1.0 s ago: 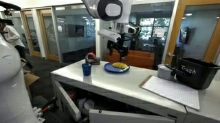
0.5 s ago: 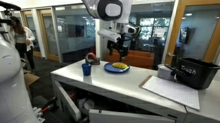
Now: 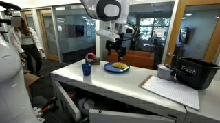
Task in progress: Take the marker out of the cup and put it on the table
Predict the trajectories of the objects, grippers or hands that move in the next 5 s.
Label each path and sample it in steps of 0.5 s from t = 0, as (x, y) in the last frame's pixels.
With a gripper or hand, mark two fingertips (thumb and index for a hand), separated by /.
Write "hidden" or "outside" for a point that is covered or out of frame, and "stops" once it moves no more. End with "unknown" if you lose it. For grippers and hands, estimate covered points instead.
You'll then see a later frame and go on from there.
human hand on the left: (26, 56)/(26, 58) (32, 61)/(31, 63) (37, 65)/(36, 68) outside outside outside outside outside outside outside outside
human hand on the right: (42, 52)/(43, 53) (49, 57)/(51, 59) (53, 63)/(55, 65) (39, 75)/(41, 77) outside outside outside outside outside outside outside
gripper: (120, 61)/(110, 56) (110, 61)/(100, 57) (103, 64)/(95, 60) (102, 65)/(96, 60) (100, 60)/(96, 55) (100, 60)/(96, 55) (101, 60)/(97, 55) (99, 62)/(95, 57) (94, 64)/(90, 59) (94, 64)/(90, 60) (94, 66)/(90, 62)

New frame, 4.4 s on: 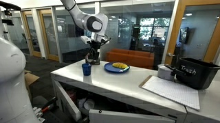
black and white marker: (87, 69) (87, 68) (87, 68) (87, 68) (85, 67) (85, 61) (90, 59) (95, 56) (102, 60) (103, 68) (103, 74)
gripper: (94, 64)/(90, 59) (94, 66)/(90, 61) (92, 66)/(90, 63) (92, 65)/(91, 64) (91, 64)/(90, 64) (89, 57)/(89, 56) (92, 52)/(91, 51) (100, 50)/(99, 49) (107, 55)/(106, 54) (109, 64)/(107, 63) (109, 70)/(108, 69)

